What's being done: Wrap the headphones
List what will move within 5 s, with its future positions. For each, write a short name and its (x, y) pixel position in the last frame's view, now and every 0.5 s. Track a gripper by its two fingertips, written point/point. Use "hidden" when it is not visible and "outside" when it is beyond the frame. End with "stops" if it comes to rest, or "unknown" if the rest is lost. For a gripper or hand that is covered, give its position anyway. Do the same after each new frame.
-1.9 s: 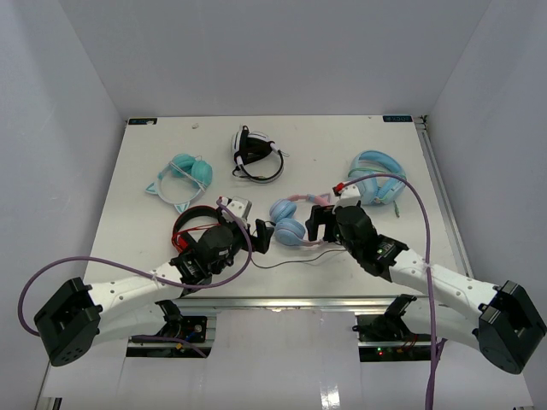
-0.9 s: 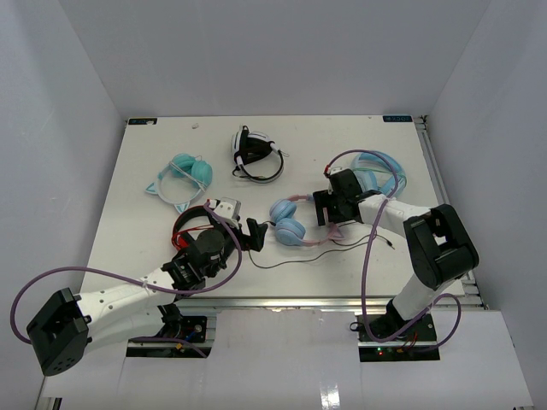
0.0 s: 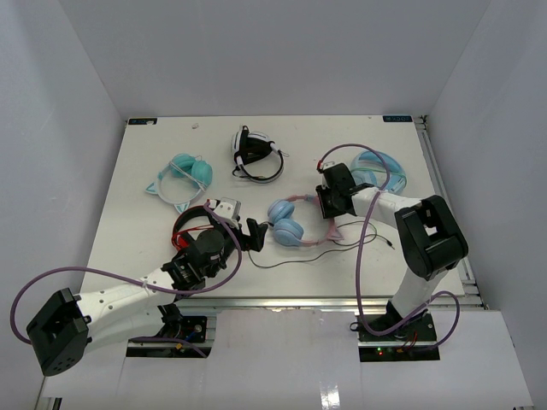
pink and blue cat-ear headphones: (301, 220) (294, 220) (293, 222) (318, 258) (344, 278) (350, 288) (337, 280) (292, 237) (282, 237) (279, 237) (280, 233)
thin black headphone cable: (318, 249) (312, 251) (300, 262) (302, 287) (312, 316) (318, 330) (312, 327) (283, 311) (275, 303) stops
robot's left gripper: (241, 217)/(266, 224) (243, 211)/(265, 221) (225, 189)/(244, 213) (250, 193)/(263, 223) (270, 209)/(275, 242) (294, 208)/(296, 235) (305, 211)/(307, 236) (242, 162)/(264, 187) (280, 166)/(300, 187) (280, 176)/(298, 197) (275, 181)/(293, 205)
robot's right gripper: (322, 214)/(329, 213) (319, 203)/(320, 202) (310, 193)/(311, 192) (310, 218)/(311, 216) (317, 235)/(317, 233) (318, 241)/(317, 239) (313, 236)/(313, 234) (307, 210)/(308, 209) (302, 215)/(303, 214) (304, 214)/(305, 213) (306, 212)/(307, 211)

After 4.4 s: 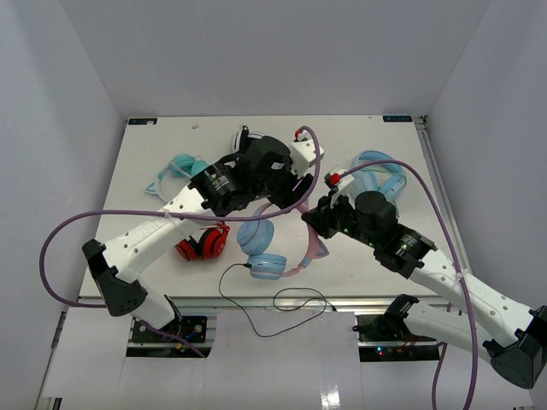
pink and blue cat-ear headphones: (279, 237) (279, 233) (284, 236) (297, 237) (299, 220) (298, 211) (297, 210) (301, 217) (302, 227) (303, 239) (303, 248)
thin black headphone cable: (275, 303) (275, 300) (275, 302) (277, 305) (281, 301) (284, 299) (285, 298) (288, 300) (289, 302) (291, 306) (292, 309)
robot's left gripper: (282, 178)/(299, 197) (275, 178)/(293, 201) (285, 196)/(295, 212) (290, 206)/(293, 210) (274, 190)/(278, 192) (267, 188)/(271, 189) (266, 185)/(271, 186) (274, 190)/(298, 204) (272, 188)/(296, 207) (284, 195)/(298, 218) (289, 199)/(300, 221)
robot's right gripper: (303, 215)/(304, 214) (306, 212)/(307, 211) (306, 213)/(308, 212) (306, 217)/(317, 211) (313, 196)/(335, 194) (315, 194)/(334, 194) (313, 199)/(326, 199) (322, 206)/(324, 206) (323, 214)/(325, 214) (317, 224)/(320, 223) (319, 230)/(321, 229)

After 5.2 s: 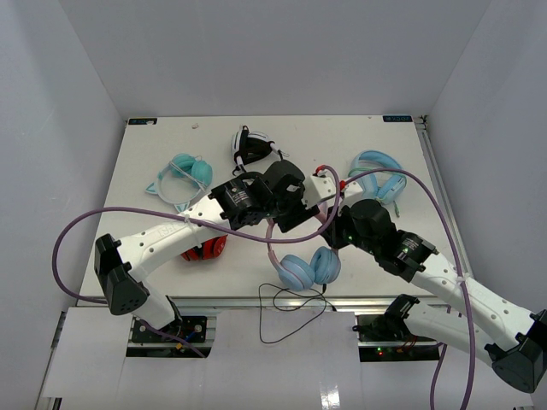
pink and blue cat-ear headphones: (303, 248) (304, 251) (308, 249) (295, 198) (281, 172) (275, 189) (283, 205) (286, 245) (285, 286) (279, 280) (275, 258)
thin black headphone cable: (292, 309) (292, 309) (296, 306) (306, 276) (316, 258) (318, 267) (322, 275) (323, 283) (317, 279) (317, 271) (320, 265)
robot's left gripper: (291, 202)/(299, 221) (297, 210)/(301, 220) (290, 209)/(292, 212) (257, 180)/(260, 181) (232, 157)/(235, 158) (236, 170)/(239, 171) (250, 177)/(253, 178) (264, 196)/(265, 197) (286, 246)/(287, 248) (266, 249)/(267, 250) (240, 230)/(242, 231)
robot's right gripper: (318, 230)/(321, 229) (316, 232)/(319, 231) (310, 225)/(328, 217) (326, 218)/(344, 201) (304, 244)/(315, 220) (292, 254)/(300, 230) (282, 272)/(284, 252) (281, 256)/(281, 256) (280, 231)/(280, 231) (297, 204)/(297, 204) (302, 217)/(302, 217)

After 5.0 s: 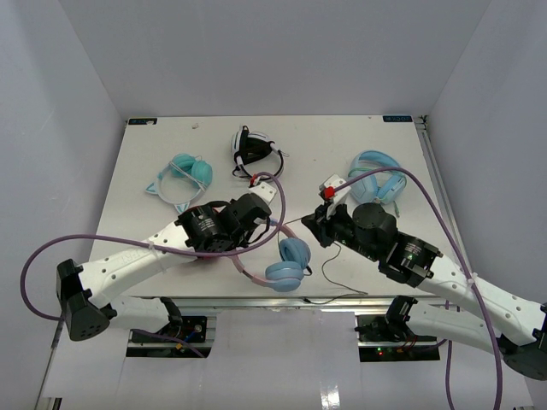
pink and blue cat-ear headphones: (275, 256) (272, 239) (276, 231) (277, 224) (275, 215) (270, 212) (269, 209) (276, 205) (275, 197) (275, 188) (273, 190)
thin black headphone cable: (320, 265) (329, 273) (330, 273) (320, 273) (303, 270) (297, 275) (293, 274) (287, 274) (280, 267) (274, 255) (271, 251)
robot's left gripper: (239, 228)/(241, 230) (233, 214)/(235, 215) (238, 210)/(241, 211) (236, 206)/(239, 207) (230, 200)/(233, 200) (226, 200)/(229, 200) (223, 199)/(225, 198) (234, 197)/(237, 197) (229, 189)/(232, 188) (230, 184)/(233, 184) (227, 183)/(230, 182)
robot's right gripper: (302, 219)/(302, 219) (282, 239)/(282, 239) (273, 246)/(273, 246) (265, 258)/(265, 258) (260, 269)/(260, 269) (263, 266)/(263, 266) (261, 265)/(261, 265) (248, 269)/(248, 269) (254, 279)/(255, 278) (246, 293)/(248, 289) (242, 305)/(245, 300)

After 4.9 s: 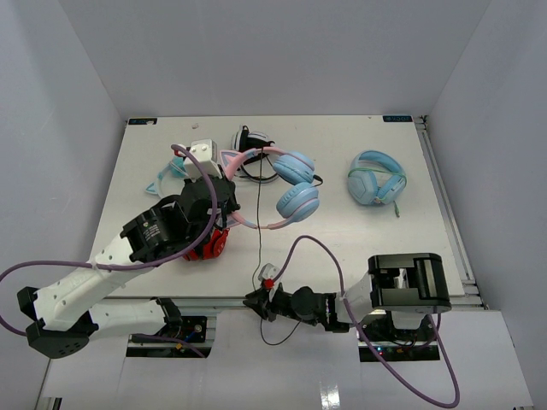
pink and blue cat-ear headphones: (274, 188) (267, 198) (260, 220) (262, 248) (265, 272) (266, 265) (270, 254) (276, 253) (280, 248) (283, 241) (282, 237)
thin black headphone cable: (272, 252) (266, 248) (267, 255) (271, 263) (274, 270) (275, 265) (280, 259) (278, 253) (279, 247) (280, 241) (279, 238)
robot's left gripper: (229, 183)/(232, 183) (224, 184)/(227, 184) (213, 198)/(216, 198) (235, 221)/(238, 223) (243, 239)/(245, 241) (244, 228)/(246, 230) (243, 220)/(245, 222) (245, 219)/(247, 221) (251, 222)/(253, 224) (250, 216)/(252, 217) (245, 216)/(248, 217)
robot's right gripper: (242, 301)/(245, 296) (247, 305)/(247, 305) (270, 270)/(270, 270) (293, 237)/(293, 237) (309, 225)/(309, 225) (299, 231)/(299, 231) (290, 242)/(290, 242) (289, 227)/(289, 227) (287, 213)/(287, 213) (277, 222)/(277, 222) (270, 230)/(270, 230)

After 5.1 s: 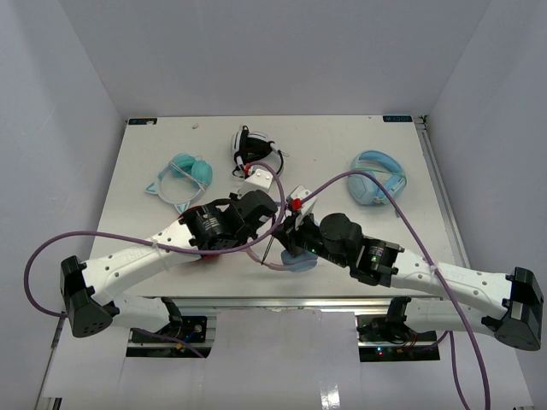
pink and blue cat-ear headphones: (282, 237) (283, 231) (284, 221) (284, 214) (283, 210) (281, 207) (281, 205) (281, 204) (286, 222) (297, 268) (289, 275)
thin black headphone cable: (279, 237) (276, 234) (276, 232) (274, 223) (272, 218) (271, 216) (271, 213) (271, 213) (279, 227) (292, 259) (289, 265)
robot's left gripper: (245, 216)/(247, 217) (243, 213)/(245, 214) (243, 207)/(246, 207) (241, 202)/(244, 202) (236, 200)/(239, 200) (239, 200)/(242, 200) (240, 198)/(243, 198) (239, 197)/(242, 197) (249, 208)/(252, 209) (282, 227)/(283, 229) (291, 229)/(292, 232)
robot's right gripper: (269, 231)/(269, 231) (259, 240)/(260, 238) (254, 254)/(254, 253) (255, 267)/(256, 266) (262, 264)/(262, 264) (260, 268)/(262, 266) (256, 268)/(258, 264) (257, 273)/(259, 270) (274, 273)/(274, 273) (304, 248)/(304, 248) (310, 258)/(310, 258)

